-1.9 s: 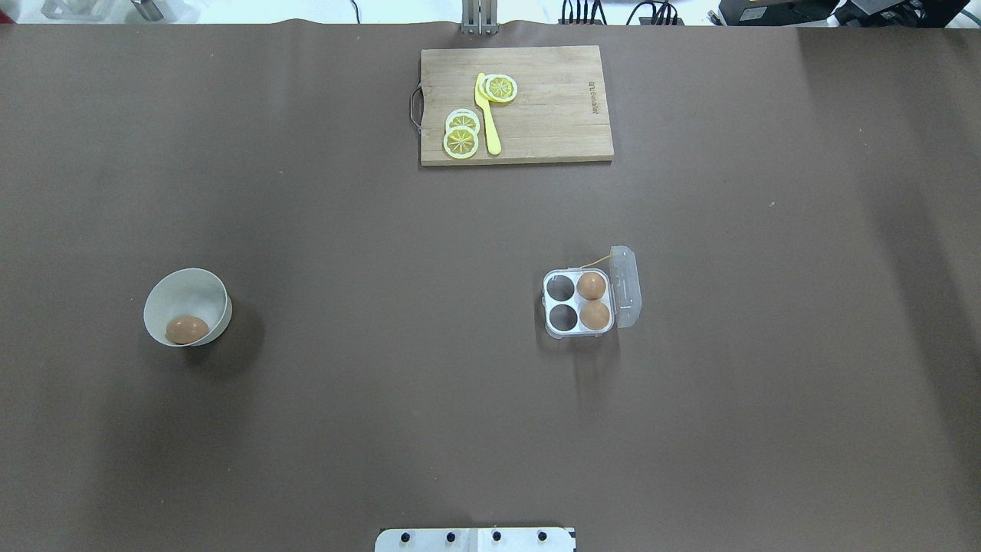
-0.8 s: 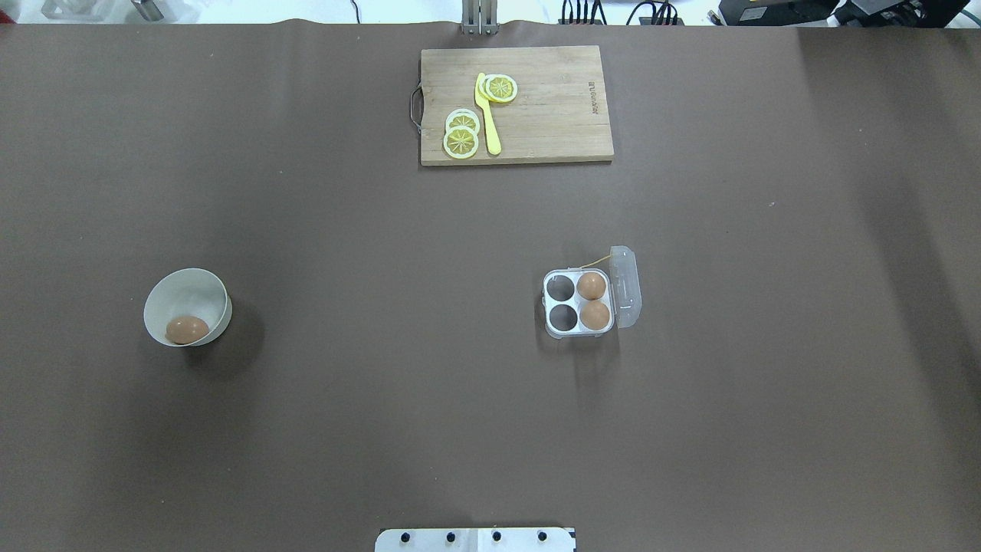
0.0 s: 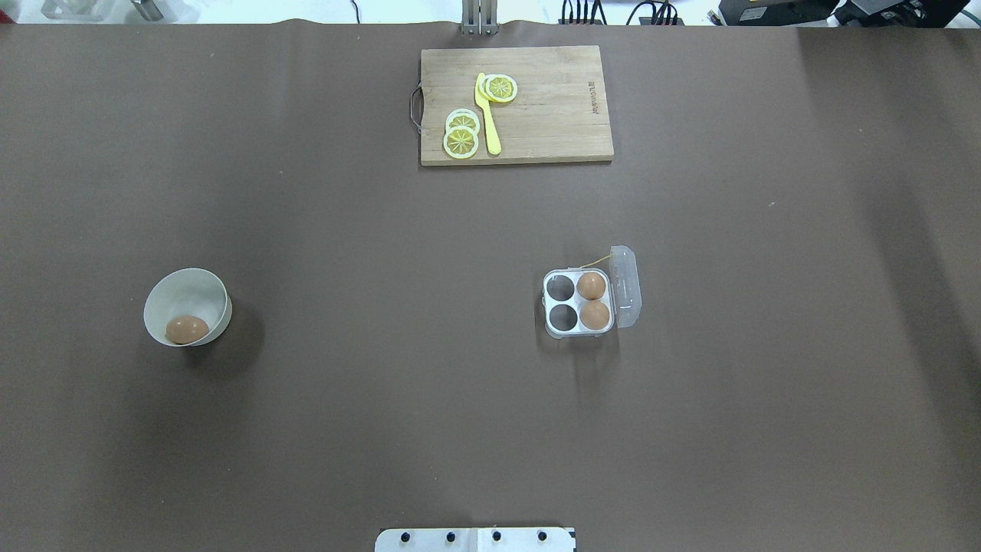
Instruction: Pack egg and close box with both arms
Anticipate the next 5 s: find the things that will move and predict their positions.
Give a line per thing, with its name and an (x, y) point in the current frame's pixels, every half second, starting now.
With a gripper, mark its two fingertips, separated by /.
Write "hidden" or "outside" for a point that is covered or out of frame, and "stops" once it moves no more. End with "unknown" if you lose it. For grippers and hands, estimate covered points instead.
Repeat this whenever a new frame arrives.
robot's left gripper: outside outside outside (37, 157)/(68, 197) (134, 198)/(153, 241) (172, 237)/(186, 278) (170, 274)/(181, 315) (179, 295)/(188, 332) (181, 303)/(190, 339) stops
robot's right gripper: outside outside (961, 186)/outside (861, 193)/(906, 171) (798, 196)/(842, 173) (787, 197)/(833, 174) stops

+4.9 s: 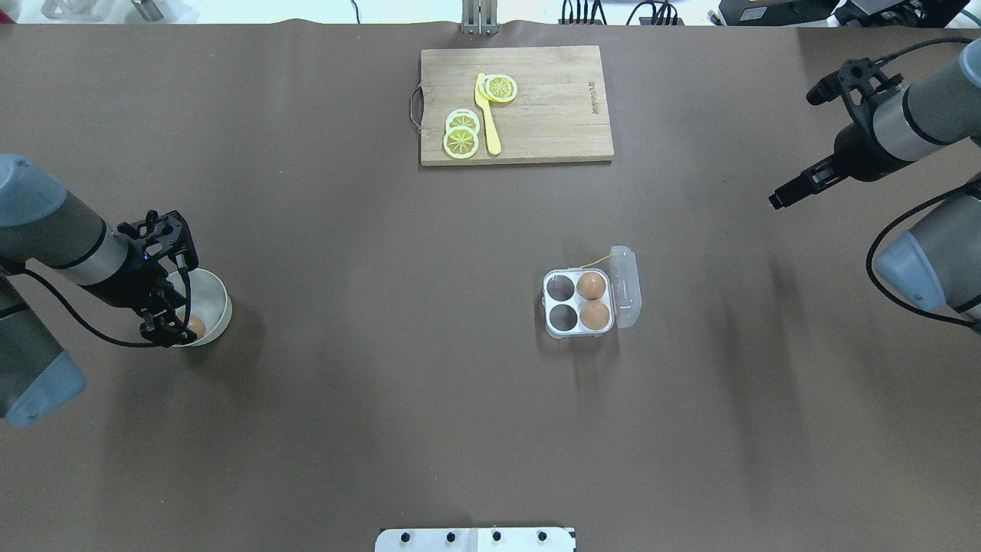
brown egg: (187, 328) (188, 324) (188, 315) (190, 293) (247, 266) (380, 289) (500, 318) (553, 330) (559, 327) (563, 309) (567, 303)
robot's left gripper: (186, 307)/(194, 341) (191, 313)/(196, 335) (193, 311)/(199, 333) (188, 284)/(194, 306) (234, 251)/(244, 270) (381, 270)/(394, 284) (515, 315)/(531, 333) (548, 314)/(563, 335) (559, 314)/(573, 339) (561, 290)/(577, 313) (561, 286)/(578, 308)

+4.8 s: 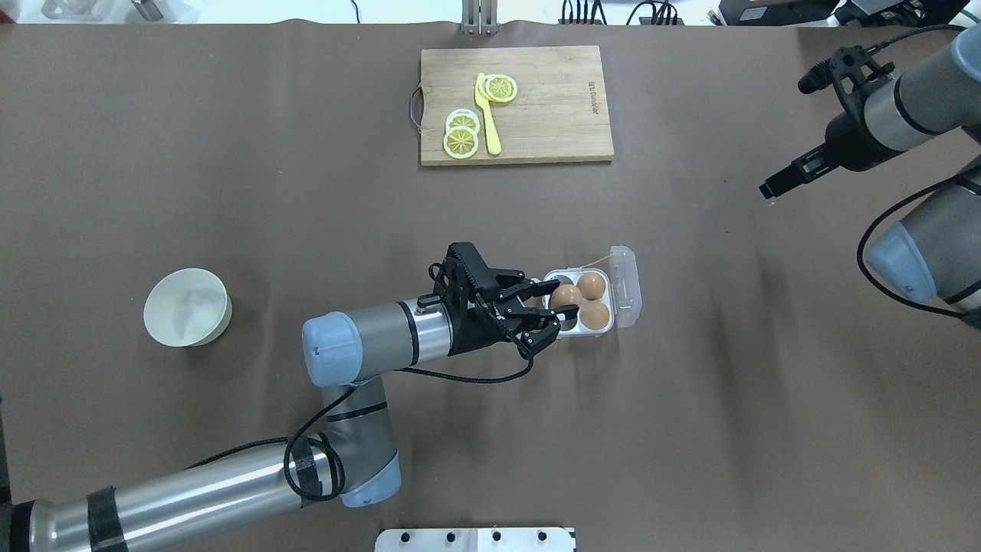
robot's left gripper: (563, 286)/(579, 309) (560, 283)/(577, 304) (565, 286)/(582, 307) (567, 297)/(585, 318) (572, 290)/(591, 311) (570, 289)/(589, 309) (570, 291)/(588, 311) (571, 292)/(592, 314) (567, 289)/(594, 317) (571, 281)/(601, 311) (569, 259)/(603, 278)

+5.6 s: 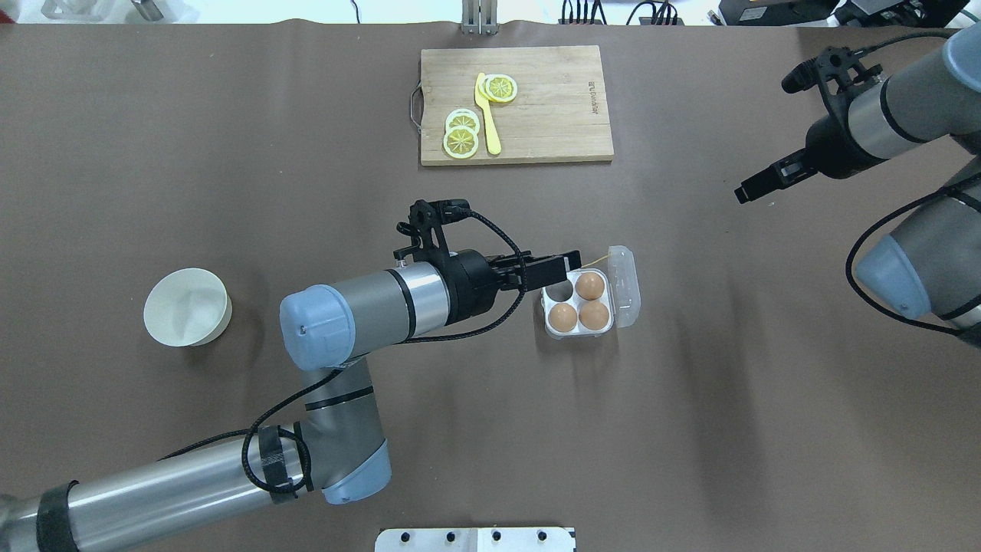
robot's left gripper: (535, 256)/(580, 257) (480, 276)/(525, 269) (493, 287)/(494, 287) (508, 281)/(508, 281) (527, 282)/(527, 282) (537, 299)/(537, 299) stops
robot's right gripper: (749, 194)/(797, 172) (704, 227)/(748, 207) (670, 253)/(694, 239) (656, 259)/(669, 250) (657, 261)/(665, 254) (662, 263)/(667, 258) (670, 271)/(670, 271) (657, 278)/(657, 278) (637, 284)/(637, 284) (604, 277)/(604, 277) (606, 245)/(606, 245)

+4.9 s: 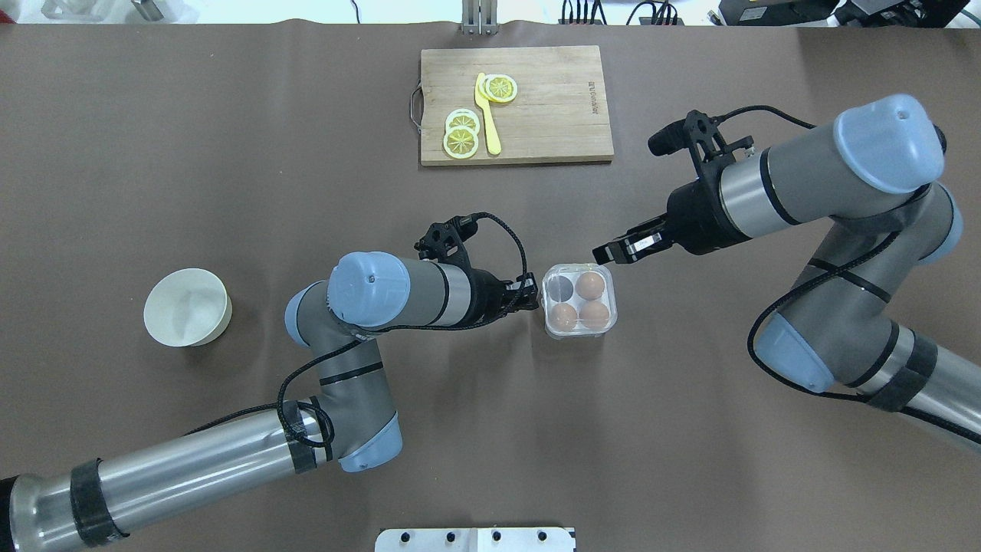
robot's left gripper: (537, 302)/(537, 302) (518, 281)/(518, 281) (445, 219)/(461, 210) (303, 189)/(367, 175) (93, 167)/(162, 173) outside outside outside outside outside outside
robot's right gripper: (600, 254)/(600, 254) (635, 205)/(635, 205) (690, 164)/(708, 162) (770, 152)/(829, 141) (861, 153)/(922, 131) outside outside outside stops

